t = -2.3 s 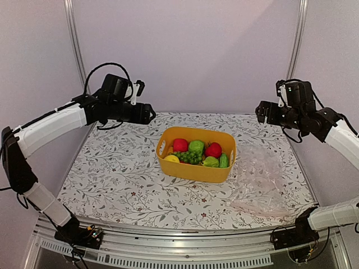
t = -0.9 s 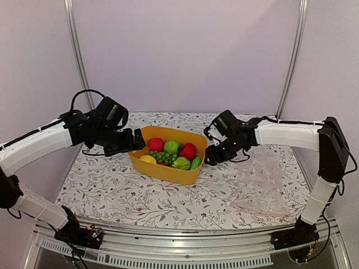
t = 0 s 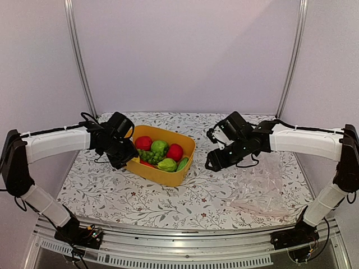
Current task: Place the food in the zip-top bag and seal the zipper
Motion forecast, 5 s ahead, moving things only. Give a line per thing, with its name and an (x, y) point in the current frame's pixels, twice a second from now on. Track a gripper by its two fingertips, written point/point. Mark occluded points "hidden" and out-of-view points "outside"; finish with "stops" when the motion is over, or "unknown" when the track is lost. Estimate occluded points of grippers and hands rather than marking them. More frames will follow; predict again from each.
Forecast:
yellow plastic basket: (159, 155) (154, 160) (148, 156) (145, 156) stops
clear zip-top bag: (259, 182) (259, 182) (259, 182) (259, 182) (259, 182) (260, 181) (251, 170) (237, 166) stops
red apple: (144, 143) (155, 146) (162, 143) (163, 144) (162, 148) stops
yellow lemon: (133, 159) (135, 153) (139, 143) (142, 141) stops
round green cabbage: (160, 148) (164, 156) (163, 156) (161, 157) stops
green pear: (167, 165) (152, 174) (141, 171) (137, 169) stops
red tomato: (174, 152) (169, 167) (161, 169) (156, 170) (154, 172) stops
orange carrot with green top: (148, 165) (141, 168) (135, 163) stops
robot's left gripper: (127, 164)/(137, 156) (127, 153)/(127, 153) (126, 140)/(126, 140) (123, 137)/(133, 138) (117, 115)/(130, 114) (119, 110)/(131, 108) (117, 101)/(129, 97) (135, 109)/(147, 106) (134, 108)/(147, 105) (132, 114)/(145, 110) (131, 114)/(144, 110)
robot's right gripper: (207, 166)/(219, 162) (218, 159)/(231, 157) (231, 170)/(243, 167) (242, 200)/(253, 195) (247, 210)/(259, 202) (253, 210)/(260, 204) (243, 185)/(243, 185) (213, 143)/(213, 143) (215, 172)/(222, 168) (209, 175)/(218, 169) (210, 180)/(216, 175)

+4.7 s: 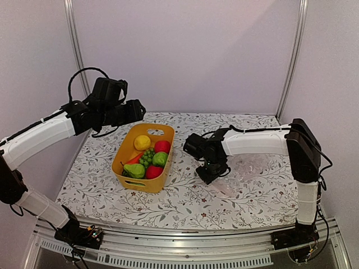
clear zip-top bag: (236, 167) (236, 167) (237, 163) (238, 149) (222, 126) (218, 124) (215, 123) (214, 124) (217, 124) stops
robot's left gripper: (132, 114)/(145, 111) (131, 116)/(144, 112) (132, 117)/(144, 113) (136, 115)/(148, 111) (171, 116)/(183, 113) (189, 119)/(201, 116) (186, 117)/(194, 115) (191, 118)/(191, 118) (202, 114)/(202, 114) (198, 118)/(198, 118) (198, 118)/(198, 118)
robot's right gripper: (207, 179)/(215, 173) (212, 178)/(218, 174) (219, 176)/(224, 172) (229, 148)/(229, 148) (215, 127)/(215, 127) (206, 122)/(206, 122) (204, 121)/(204, 121) (208, 119)/(208, 119) (205, 119)/(213, 118) (224, 112)/(224, 112) (221, 116)/(227, 115)

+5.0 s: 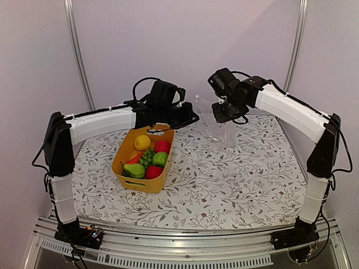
clear zip-top bag: (217, 122) (218, 123) (220, 123) (235, 121) (241, 123) (240, 135) (237, 136) (237, 136) (231, 134) (221, 133) (220, 136)
red apple: (162, 148) (162, 148) (162, 148) (162, 148) (162, 148) (162, 148) (163, 147) (163, 138) (176, 119) (201, 120) (208, 129)
robot's left gripper: (198, 118)/(198, 118) (198, 118)/(198, 118) (195, 119)/(202, 116) (165, 111)/(179, 109) (145, 137)/(160, 135) (152, 143)/(166, 141) (158, 147)/(169, 145) (156, 137)/(166, 136) (163, 120)/(171, 117) (195, 122)/(202, 121) (195, 125)/(206, 122)
robot's right gripper: (221, 116)/(227, 115) (218, 119)/(220, 118) (221, 117)/(221, 117) (242, 115)/(242, 115) (243, 123)/(243, 123) (237, 133)/(237, 133) (235, 134)/(235, 134) (234, 135)/(234, 135) (229, 132)/(229, 132) (216, 130)/(216, 130) (213, 127)/(213, 127)

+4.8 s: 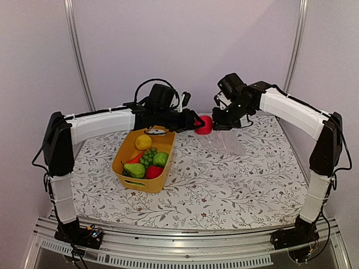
clear zip-top bag: (220, 136) (220, 136) (221, 138) (222, 139) (222, 139) (221, 138) (221, 137) (217, 138) (221, 131) (240, 121) (242, 128)
red apple: (204, 125) (216, 136) (223, 142) (226, 144) (226, 145) (225, 144) (225, 144) (218, 143) (222, 141) (235, 137) (245, 135)
yellow lemon: (143, 142) (143, 142) (143, 142) (143, 142) (145, 143) (160, 126) (176, 108) (201, 123) (229, 145) (241, 148) (254, 145)
robot's left gripper: (196, 126)/(204, 124) (193, 115)/(206, 113) (147, 117)/(163, 115) (132, 136)/(152, 138) (138, 139)/(155, 143) (140, 137)/(155, 138) (165, 106)/(179, 104) (195, 118)/(212, 118) (181, 93)/(203, 91) (136, 129)/(155, 129) (148, 150)/(164, 150)
robot's right gripper: (213, 129)/(213, 129) (214, 127)/(214, 127) (216, 127)/(216, 127) (216, 130)/(216, 130) (216, 130)/(216, 130) (216, 130)/(216, 130) (217, 129)/(217, 129) (212, 124)/(212, 124) (219, 120)/(219, 120) (252, 105)/(252, 105) (245, 120)/(245, 120)

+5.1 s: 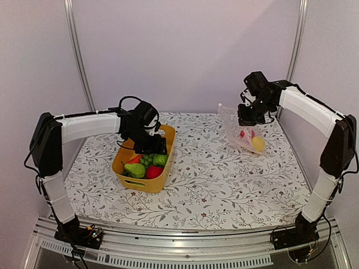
clear zip-top bag: (241, 130) (238, 132) (236, 134) (230, 135) (223, 138) (224, 133) (226, 133) (226, 135) stops
red apple: (247, 135) (246, 136) (245, 137) (239, 140) (233, 145) (233, 144) (235, 143) (235, 143) (233, 143) stops
yellow lemon: (257, 144) (256, 144) (255, 145) (249, 149) (240, 155) (241, 154) (243, 153) stops
round green cabbage: (160, 159) (160, 159) (162, 141) (183, 107) (206, 128) (228, 149) stops
green pear: (136, 170) (135, 170) (136, 170) (136, 170) (136, 170) (136, 170) (136, 170) (136, 170) (138, 168) (144, 148) (167, 115)
robot's left gripper: (151, 153)/(166, 153) (153, 159)/(168, 159) (150, 137)/(162, 136) (181, 104)/(192, 101) (196, 116)/(213, 114) (167, 91)/(186, 88) (133, 144)/(149, 145) (122, 161)/(140, 158) (128, 170)/(142, 162) (138, 145)/(149, 140) (164, 102)/(176, 98)
robot's right gripper: (241, 124)/(241, 124) (232, 128)/(232, 128) (231, 127)/(231, 127) (223, 127)/(223, 127) (219, 121)/(219, 121) (224, 117)/(224, 117) (226, 124)/(226, 124) (225, 127)/(225, 127) (225, 131)/(225, 131) (228, 131)/(228, 131) (228, 125)/(228, 125)

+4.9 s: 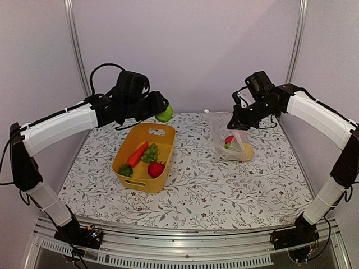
clear zip-top bag: (228, 137) (222, 139) (220, 136) (228, 127) (236, 125) (235, 130) (234, 135) (234, 135) (233, 135) (229, 136) (219, 137)
red apple: (232, 142) (227, 145) (227, 144) (232, 140) (236, 136) (235, 137) (235, 137) (235, 137) (235, 137) (233, 138) (224, 142)
yellow lemon: (245, 152) (238, 155) (236, 157) (238, 153) (244, 149) (246, 149) (248, 149) (248, 149) (248, 149) (247, 149) (235, 155)
round green cabbage: (231, 149) (223, 151) (220, 152) (224, 146) (231, 143) (231, 145) (231, 148) (231, 148) (231, 148) (231, 149) (219, 152)
green pear: (163, 113) (193, 129) (211, 140) (220, 134) (228, 132) (228, 136) (229, 141) (229, 142) (228, 142) (222, 144) (209, 142)
bunch of green grapes: (150, 154) (150, 154) (150, 154) (150, 154) (150, 154) (150, 154) (150, 155) (151, 149) (153, 138) (161, 104) (194, 99)
robot's left gripper: (156, 109)/(167, 104) (202, 99)/(213, 97) (200, 93)/(220, 92) (147, 98)/(168, 96) (135, 141)/(154, 141) (139, 147)/(155, 148) (147, 149)/(160, 150) (147, 152)/(156, 153) (148, 131)/(154, 131) (153, 98)/(157, 97) (191, 89)/(194, 88)
robot's right gripper: (229, 127)/(229, 127) (218, 119)/(218, 119) (220, 121)/(220, 121) (236, 106)/(236, 106) (242, 113)/(242, 113) (235, 125)/(235, 125) (237, 126)/(237, 126) (236, 125)/(236, 125) (235, 125)/(235, 125) (229, 123)/(229, 123) (217, 119)/(217, 119)

